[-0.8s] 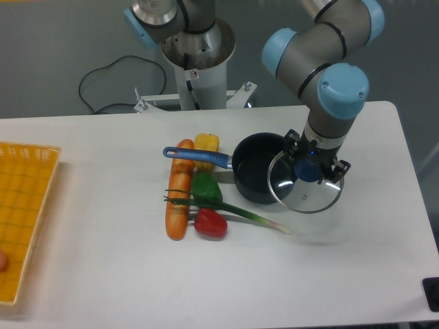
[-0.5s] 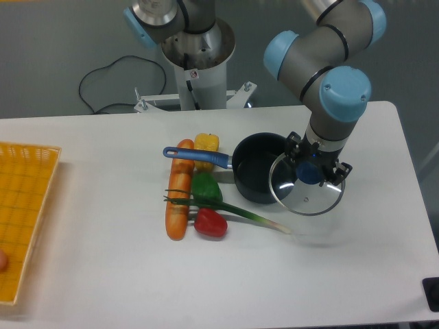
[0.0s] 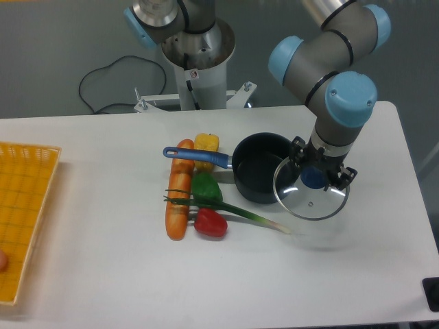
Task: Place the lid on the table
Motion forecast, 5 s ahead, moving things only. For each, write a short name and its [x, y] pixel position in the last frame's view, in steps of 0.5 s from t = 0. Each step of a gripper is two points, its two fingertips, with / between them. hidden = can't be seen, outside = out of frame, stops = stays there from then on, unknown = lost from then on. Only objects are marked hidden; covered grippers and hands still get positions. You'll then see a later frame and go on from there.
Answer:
glass lid with blue knob: [311, 187] [319, 196] [340, 197] [339, 200] [340, 206] [339, 209] [339, 211] stops
gripper: [325, 187]/[303, 174] [332, 196]/[309, 182] [356, 198]/[334, 184] [354, 202]/[333, 188] [355, 209]/[334, 195] [354, 213]/[333, 199] [353, 213]/[332, 199] [352, 214]/[331, 200] [351, 214]/[330, 199] [352, 214]/[330, 199] [359, 216]/[328, 196]

